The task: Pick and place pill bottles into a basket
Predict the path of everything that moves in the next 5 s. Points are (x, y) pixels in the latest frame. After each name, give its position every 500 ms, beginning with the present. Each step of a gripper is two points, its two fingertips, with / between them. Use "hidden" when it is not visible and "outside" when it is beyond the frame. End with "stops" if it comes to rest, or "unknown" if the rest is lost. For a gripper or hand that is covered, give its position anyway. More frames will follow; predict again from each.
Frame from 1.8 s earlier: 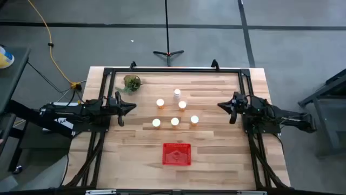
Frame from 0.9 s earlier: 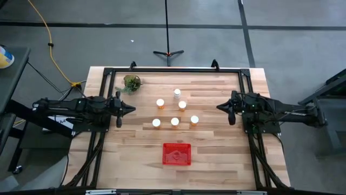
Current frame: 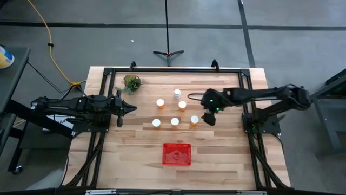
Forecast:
orange pill bottle with white cap: (195, 121) (195, 121) (195, 118) (192, 118) (191, 117) (191, 116) (190, 115) (190, 116) (190, 117) (190, 118) hidden
robot's right gripper: (201, 118)/(203, 110) (194, 125)/(196, 117) (193, 124)/(195, 115) (193, 124)/(196, 116) (193, 120)/(196, 111) (193, 122)/(195, 113) (190, 117)/(191, 108) (191, 123)/(191, 114) (192, 125)/(193, 116) (191, 125)/(191, 119) (193, 126)/(193, 121)

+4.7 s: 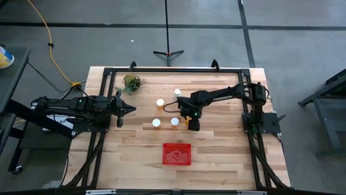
orange pill bottle with white cap: (190, 119) hidden hidden hidden (182, 150) (182, 147) (183, 153) (177, 152) (172, 157) stops
robot's right gripper: (192, 126)/(193, 122) (193, 127)/(193, 122) (192, 140)/(193, 135) (187, 154)/(189, 149) (184, 156)/(186, 150) (183, 152)/(186, 147) (184, 158)/(188, 153) (176, 159)/(179, 152) (172, 156)/(177, 148) (166, 148)/(171, 141) (167, 144)/(172, 136)

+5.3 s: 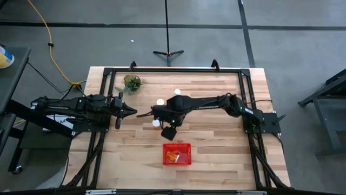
robot's right gripper: (172, 132)/(176, 125) (169, 125)/(173, 116) (170, 123)/(175, 115) (174, 126)/(179, 117) (172, 125)/(177, 116) (173, 127)/(178, 118) (173, 127)/(177, 119) (174, 127)/(177, 121) (176, 131)/(179, 125) (176, 136)/(180, 129) (182, 152)/(185, 146)

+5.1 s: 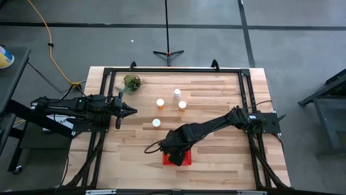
robot's right gripper: (181, 151)/(184, 145) (182, 154)/(186, 148) (183, 153)/(187, 146) (181, 152)/(185, 144) (178, 139)/(182, 131) (179, 119)/(184, 110) (180, 111)/(185, 102) (179, 107)/(185, 98) stops

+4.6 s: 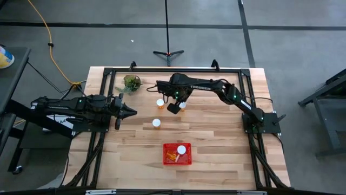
orange pill bottle with white cap: (182, 106) (182, 106) (182, 107) (182, 107) (182, 107) (181, 110) (179, 118) hidden hidden hidden (185, 158)
robot's right gripper: (180, 109)/(187, 99) (179, 109)/(186, 99) (181, 113)/(188, 104) (178, 112)/(185, 103) (179, 111)/(184, 104) (179, 112)/(183, 108) (179, 122)/(182, 117) (176, 132)/(180, 126) (181, 153)/(185, 146) (181, 161)/(186, 153) (179, 157)/(182, 152)

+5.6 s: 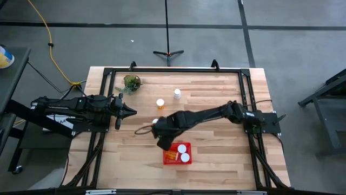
robot's right gripper: (168, 137)/(170, 133) (161, 127)/(166, 118) (157, 126)/(163, 117) (153, 124)/(159, 115) (152, 126)/(158, 118) (153, 128)/(159, 120) (153, 128)/(158, 120) (154, 127)/(158, 122) (159, 129)/(162, 123) (164, 146)/(167, 140) (165, 149)/(169, 143)

